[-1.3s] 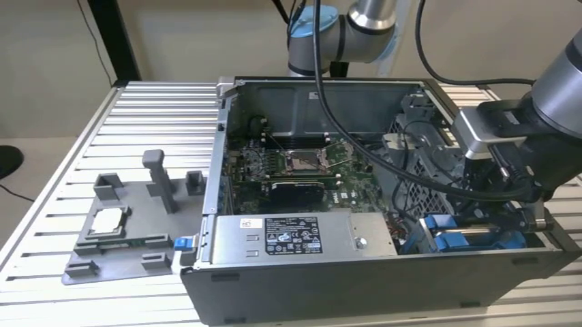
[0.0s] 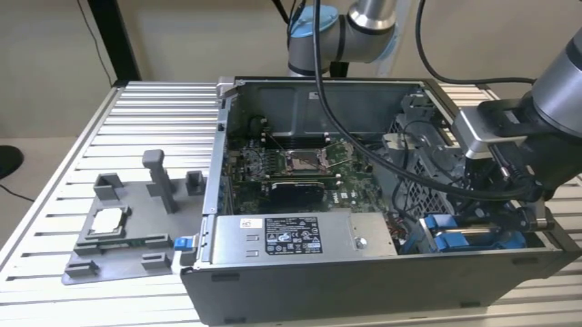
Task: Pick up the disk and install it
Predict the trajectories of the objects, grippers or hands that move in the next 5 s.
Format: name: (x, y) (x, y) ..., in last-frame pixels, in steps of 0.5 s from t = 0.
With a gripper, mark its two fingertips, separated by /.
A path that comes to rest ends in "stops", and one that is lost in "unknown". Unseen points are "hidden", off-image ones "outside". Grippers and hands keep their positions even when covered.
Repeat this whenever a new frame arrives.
gripper: (467, 213)/(467, 213) (468, 213)/(468, 213) (467, 214)/(467, 214) (466, 215)/(466, 215) (465, 216)/(465, 216) (465, 216)/(465, 216) (459, 193)/(479, 235) (460, 181)/(488, 240) (467, 169)/(498, 229) (474, 159)/(507, 220) (474, 158)/(507, 219)

